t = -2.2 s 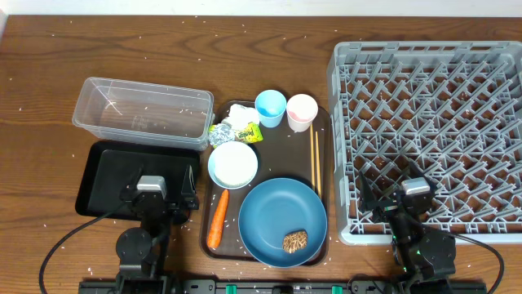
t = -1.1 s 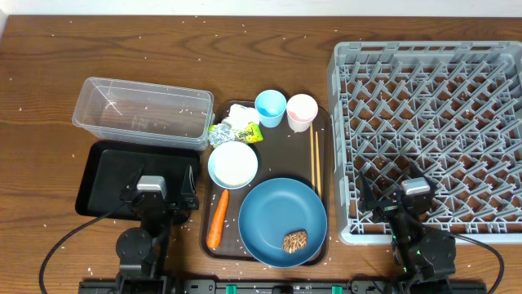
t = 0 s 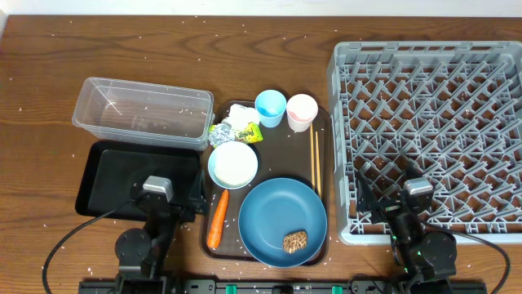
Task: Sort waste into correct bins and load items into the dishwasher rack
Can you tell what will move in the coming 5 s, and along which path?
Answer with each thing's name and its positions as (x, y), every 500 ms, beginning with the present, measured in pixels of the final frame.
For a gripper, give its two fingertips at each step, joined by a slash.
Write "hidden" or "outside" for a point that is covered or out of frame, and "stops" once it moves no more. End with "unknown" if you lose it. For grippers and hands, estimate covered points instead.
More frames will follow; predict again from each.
light blue cup: (271, 109) (271, 109) (271, 109) (271, 109) (269, 109) (268, 112) (275, 120) (285, 133) (290, 144) (336, 136) (417, 127)
robot's left gripper: (162, 165)/(202, 171) (157, 136)/(200, 139) (198, 93)/(231, 88) (241, 102)/(273, 106) (249, 103)/(267, 104) (257, 112)/(257, 112) (260, 106)/(261, 106) (276, 124)/(277, 124) (287, 136)/(287, 137) (266, 118)/(293, 139) (244, 114)/(279, 129)
robot's right gripper: (357, 173)/(399, 164) (359, 162)/(400, 157) (335, 136)/(371, 138) (347, 147)/(385, 156) (354, 150)/(393, 162) (355, 152)/(394, 163) (340, 131)/(373, 134) (311, 150)/(312, 115) (299, 166)/(294, 142) (320, 149)/(321, 130) (425, 137)/(442, 147)

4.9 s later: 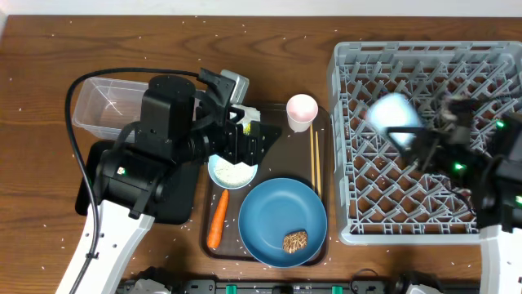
light blue cup: (395, 119) (507, 157) (494, 164) (475, 167) (475, 171) hidden hidden hidden hidden (475, 171) (475, 171)
pink cup: (302, 112) (302, 112) (302, 112) (302, 112) (302, 112) (298, 115) (290, 116) (291, 109) (301, 126) (309, 147) (324, 148)
robot's left gripper: (244, 114)/(279, 130) (242, 114)/(278, 129) (242, 115)/(277, 129) (243, 116)/(278, 129) (261, 88)/(294, 98) (271, 106)/(293, 111) (277, 115)/(278, 115) (278, 102)/(279, 103) (295, 124)/(295, 124) (298, 139)/(298, 140) (294, 133)/(303, 151)
robot's right gripper: (395, 132)/(411, 136) (500, 161)/(511, 182) (487, 158)/(495, 180) (482, 149)/(489, 177) (458, 129)/(472, 151) (437, 144)/(457, 166) (440, 147)/(461, 169) (414, 138)/(436, 146) (347, 142)/(358, 115) (318, 175)/(318, 133) (315, 174)/(313, 145)

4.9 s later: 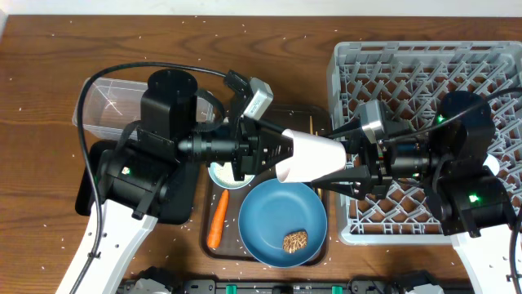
pink cup: (311, 157) (378, 111) (510, 132) hidden (520, 189) (520, 185) (520, 186) hidden hidden hidden hidden
robot's left gripper: (297, 138)/(301, 148) (269, 108)/(286, 127) (266, 109)/(284, 126) (266, 114)/(284, 129) (264, 113)/(283, 128) (263, 113)/(282, 128) (230, 124)/(258, 130) (231, 114)/(256, 118) (234, 116)/(255, 118) (245, 106)/(246, 106) (194, 91)/(198, 91)
robot's right gripper: (314, 177)/(311, 148) (378, 126)/(387, 110) (507, 143)/(518, 162) outside outside outside (469, 102)/(484, 126) (398, 118)/(428, 132) (397, 127)/(428, 141) stops

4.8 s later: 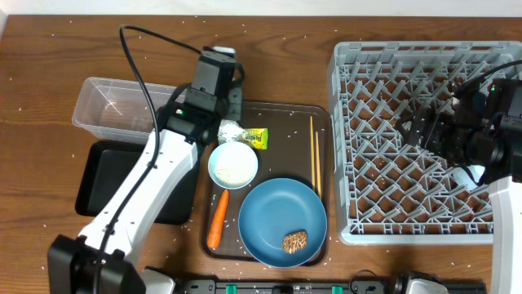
yellow-green foil wrapper: (243, 135) (244, 132) (244, 132) (244, 133) (243, 134) (231, 120) (178, 94) hidden hidden (167, 123) (167, 123)
robot's left gripper: (219, 90)/(220, 90) (176, 99)/(194, 98) (230, 111)/(251, 115) (225, 118)/(245, 118) (235, 114)/(237, 114) (230, 89)/(231, 89) (178, 86)/(179, 85) (147, 107)/(187, 92) (182, 155)/(213, 155) (207, 198)/(233, 201) (209, 217)/(233, 218)

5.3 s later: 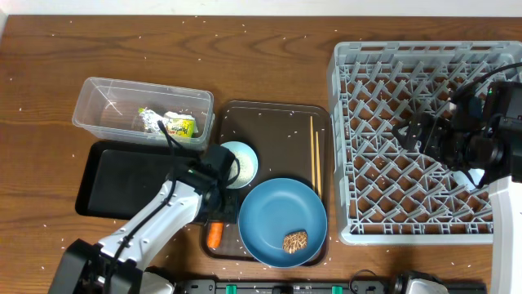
orange carrot: (218, 220) (222, 220) (199, 211) (175, 202) (157, 195) (156, 199) stops
small light blue bowl: (233, 165) (233, 165) (233, 165) (233, 165) (233, 165) (233, 165) (233, 165) (237, 165) (246, 165) (241, 166) (209, 172)
white rice: (234, 167) (234, 167) (234, 167) (234, 167) (234, 167) (234, 167) (234, 167) (238, 167) (247, 167) (241, 169) (208, 174)
robot's left gripper: (214, 214)/(234, 215) (223, 215)/(228, 215) (216, 220)/(222, 220) (170, 181)/(175, 179) (147, 198)/(153, 191) (153, 173)/(171, 159) (205, 163)/(226, 161) (213, 166)/(221, 166) (223, 160)/(231, 160) (225, 165)/(226, 165) (190, 161)/(191, 161)

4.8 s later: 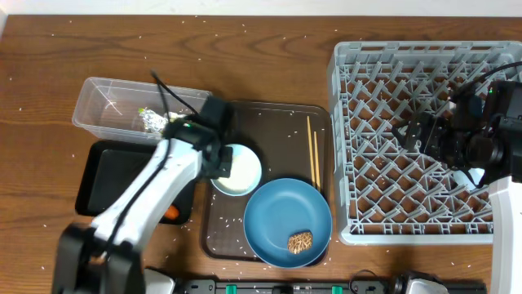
small light blue bowl: (236, 170) (169, 175) (132, 171) (136, 173) (139, 174) (142, 175) stops
white rice: (237, 172) (166, 177) hidden hidden hidden (174, 187) stops
robot's left gripper: (210, 168)/(211, 168) (133, 180)/(134, 179) (97, 178)/(99, 178) (112, 172)/(113, 173) (116, 169)/(116, 169) (128, 169)/(129, 169) (136, 164)/(137, 164) (117, 167)/(117, 168) (116, 169)/(117, 170) (118, 167)/(119, 167) (121, 162)/(122, 163)
robot's right gripper: (394, 129)/(430, 143) (394, 128)/(430, 143) (394, 124)/(431, 139) (395, 122)/(432, 136) (395, 119)/(433, 133) (396, 118)/(434, 132) stops

